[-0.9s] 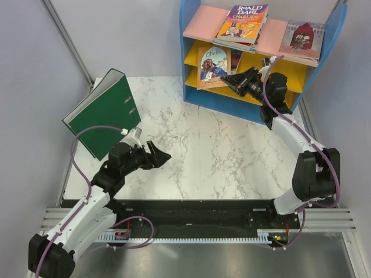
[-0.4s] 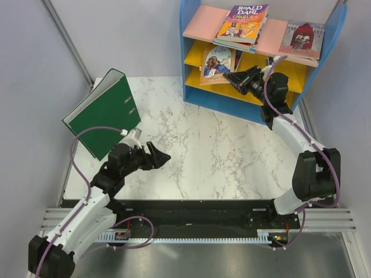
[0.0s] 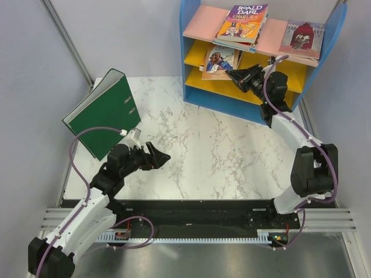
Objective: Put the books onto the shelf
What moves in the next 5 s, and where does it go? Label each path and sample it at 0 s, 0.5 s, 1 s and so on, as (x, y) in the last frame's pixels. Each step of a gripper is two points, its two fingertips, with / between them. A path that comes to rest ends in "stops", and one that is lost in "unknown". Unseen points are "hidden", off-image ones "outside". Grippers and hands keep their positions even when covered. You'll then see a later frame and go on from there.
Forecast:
robot's right gripper: (228, 72)/(228, 72) (230, 65)/(230, 65) (229, 60)/(230, 66) (230, 63)/(232, 72) (228, 78)/(232, 88) (222, 84)/(223, 85) (208, 85)/(208, 85) (209, 76)/(209, 76) (210, 74)/(210, 74) stops

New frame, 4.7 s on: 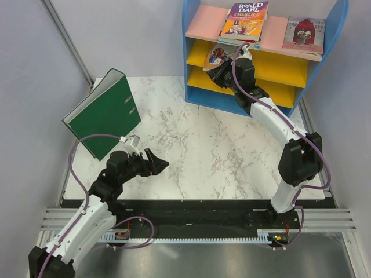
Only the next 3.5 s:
robot's left gripper: (156, 163)/(168, 162) (156, 163)/(168, 162) (156, 163)/(168, 163) (156, 165)/(167, 164) (155, 166)/(167, 165) (155, 167)/(168, 166) (156, 163)/(170, 161) (154, 153)/(171, 151)
robot's right gripper: (209, 72)/(209, 72) (204, 75)/(204, 75) (197, 82)/(197, 82) (198, 77)/(198, 77) (197, 76)/(197, 76) (220, 116)/(223, 116) (247, 133)/(253, 135) (248, 135)/(265, 141)

